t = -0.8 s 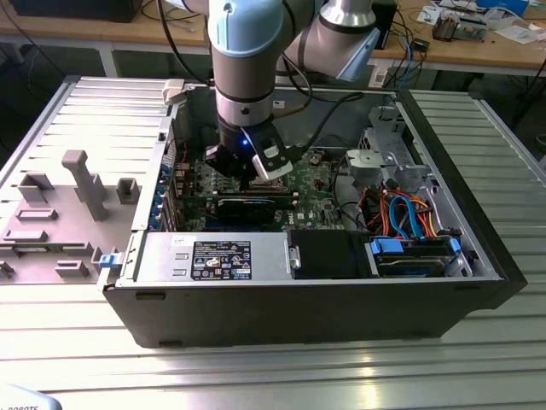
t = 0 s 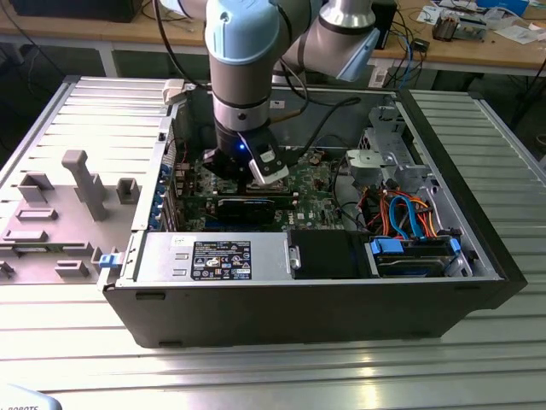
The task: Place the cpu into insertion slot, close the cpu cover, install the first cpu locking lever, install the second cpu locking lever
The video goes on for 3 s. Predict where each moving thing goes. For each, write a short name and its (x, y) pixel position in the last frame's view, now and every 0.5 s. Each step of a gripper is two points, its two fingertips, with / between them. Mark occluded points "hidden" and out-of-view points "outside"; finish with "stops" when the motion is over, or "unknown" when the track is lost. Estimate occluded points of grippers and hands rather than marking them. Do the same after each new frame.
gripper: (243, 190)/(243, 190) (241, 193)/(240, 193) (239, 193)/(239, 193) (239, 192)/(239, 192) (239, 192)/(238, 192) (237, 182)/(236, 182) (237, 176)/(236, 176)

